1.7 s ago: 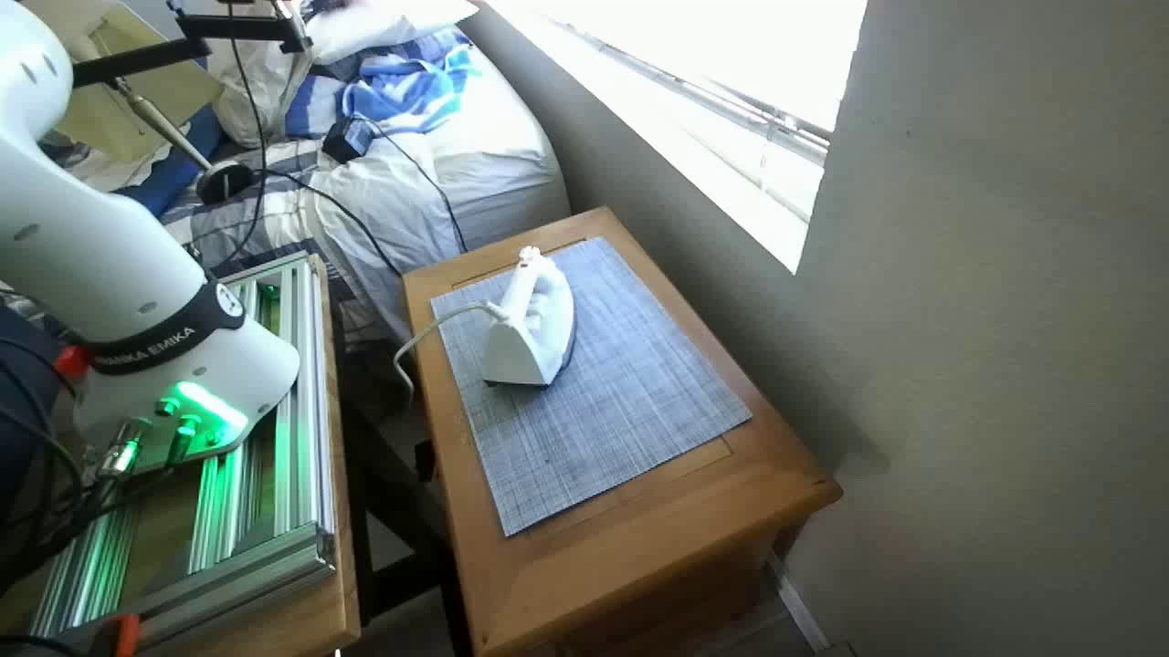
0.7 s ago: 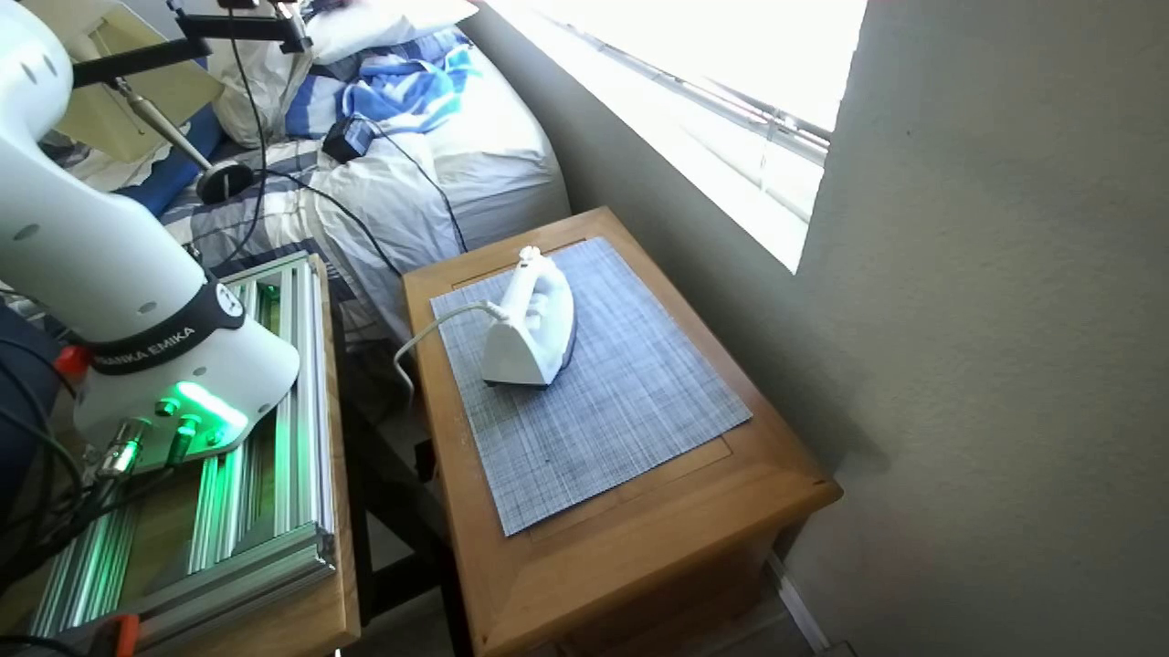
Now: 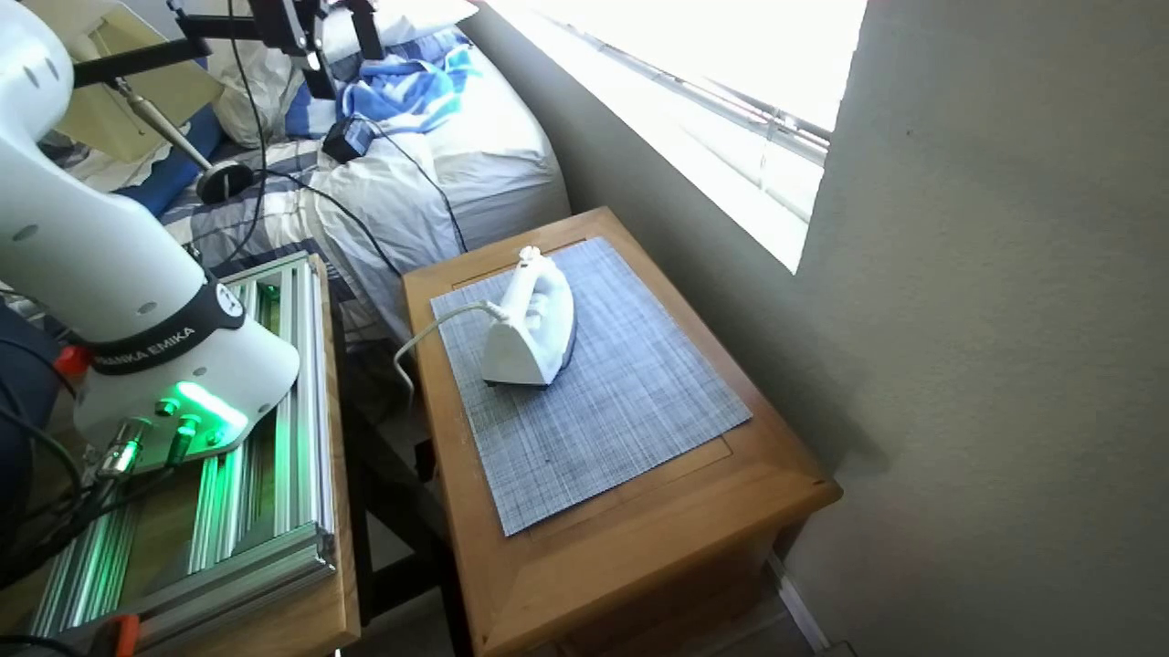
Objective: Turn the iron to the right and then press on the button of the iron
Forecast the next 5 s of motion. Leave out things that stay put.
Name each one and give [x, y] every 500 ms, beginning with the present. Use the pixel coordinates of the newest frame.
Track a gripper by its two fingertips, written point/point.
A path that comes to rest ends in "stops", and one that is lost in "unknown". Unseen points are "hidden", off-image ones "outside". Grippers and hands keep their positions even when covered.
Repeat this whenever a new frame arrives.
gripper: [330, 95]/[377, 60] [375, 125]/[425, 90] [384, 164]/[436, 134] [384, 166]/[436, 136] [421, 170]/[476, 139] [446, 208]/[504, 181] [467, 238]/[525, 212] [472, 265]/[531, 242] [468, 278]/[528, 260] [470, 283]/[530, 267] [479, 285]/[539, 266]

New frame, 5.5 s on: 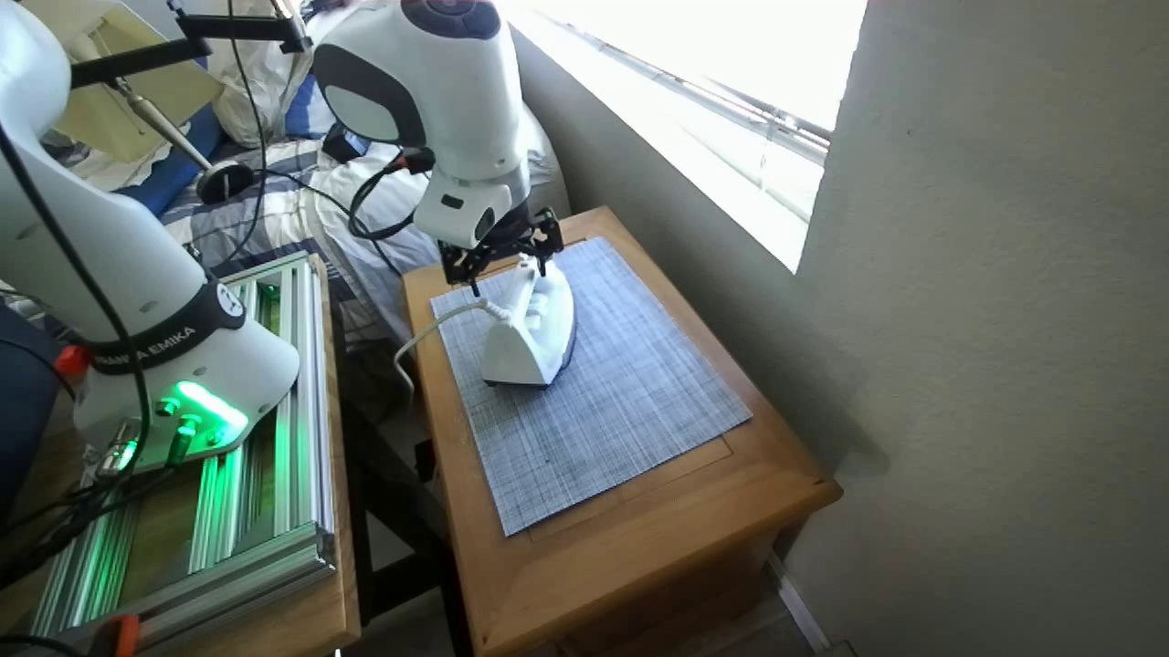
white clothes iron: [533, 321] [533, 321] [533, 321] [533, 321] [534, 322] [535, 324] [533, 323] [531, 308] [529, 294] [527, 284] [524, 276]
gripper: [478, 291]/[538, 273] [482, 294]/[542, 275] [486, 297]/[545, 277] [499, 302]/[541, 288] [509, 303]/[538, 292] [519, 310]/[522, 308] [520, 308]/[520, 308] [509, 300]/[509, 300] [511, 288]/[511, 288] [510, 269]/[510, 269] [511, 268]/[511, 268]

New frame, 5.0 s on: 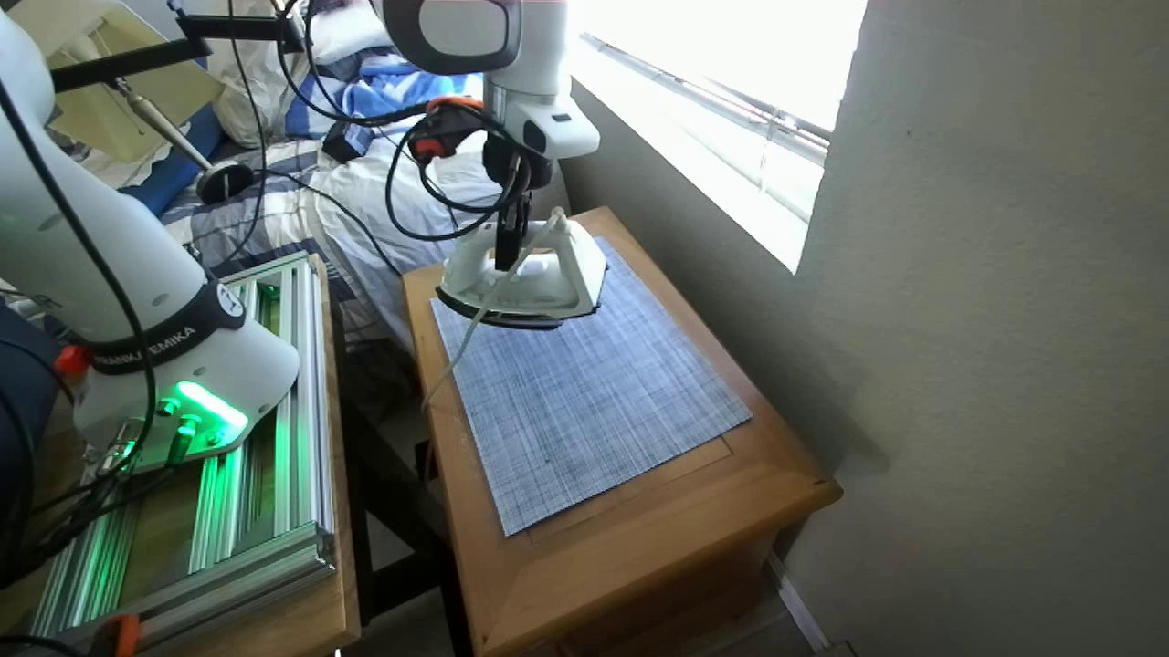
white clothes iron: [524, 276] [519, 295] [534, 302] [545, 304] [549, 308] stops
gripper: [511, 268]/[511, 268] [505, 290]/[505, 290] [528, 298]/[528, 298] [543, 296]/[543, 296] [550, 302]/[549, 301] [559, 299]/[547, 285] [555, 288]/[536, 267] [516, 282]/[500, 257] [511, 264]/[497, 243] [514, 258]/[509, 250] [513, 260]/[513, 260]

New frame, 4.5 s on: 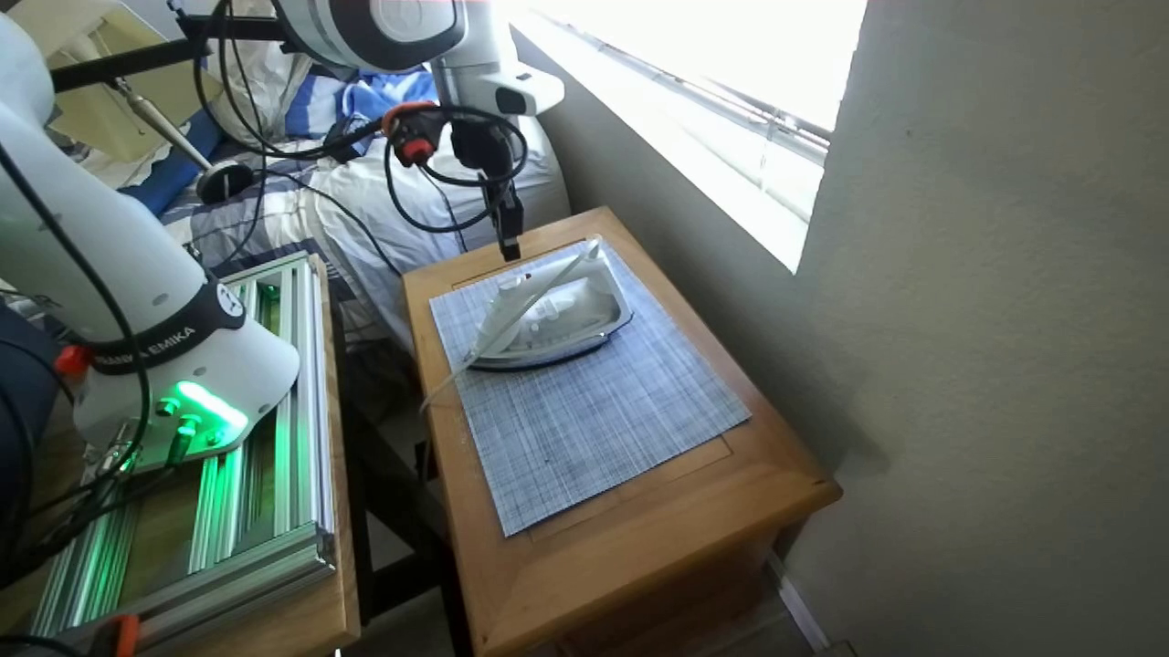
gripper: [514, 258]/[510, 251] [512, 261]/[512, 261] [506, 267]/[506, 267] [497, 273]/[497, 272] [492, 279]/[492, 279] [490, 285]/[490, 285] [489, 286]/[489, 286] [490, 285]/[490, 285] [492, 284]/[492, 284] [501, 278]/[501, 278] [514, 260]/[514, 260]

